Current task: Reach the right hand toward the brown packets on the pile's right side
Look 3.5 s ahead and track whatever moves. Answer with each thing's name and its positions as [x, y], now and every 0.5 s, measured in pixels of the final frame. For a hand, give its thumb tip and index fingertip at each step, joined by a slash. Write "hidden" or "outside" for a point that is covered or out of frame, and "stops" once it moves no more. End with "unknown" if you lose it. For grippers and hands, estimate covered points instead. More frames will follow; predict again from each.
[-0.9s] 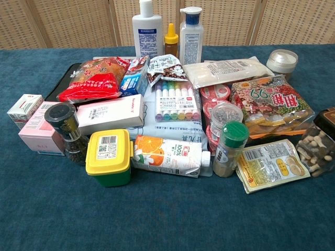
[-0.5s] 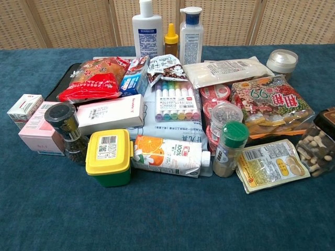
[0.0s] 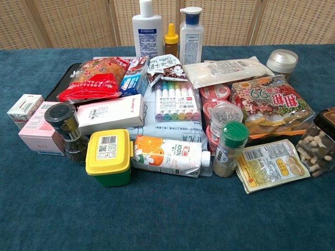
clear jar of biscuits with brown lid: [321, 143] [321, 143] [321, 143] [321, 143] [319, 140] [322, 142] [326, 131] [325, 85]
right robot hand: outside outside outside [334, 131]/[319, 107] [334, 127]/[307, 101] [334, 127]/[302, 100] [334, 117]/[310, 90] [334, 75]/[316, 52]

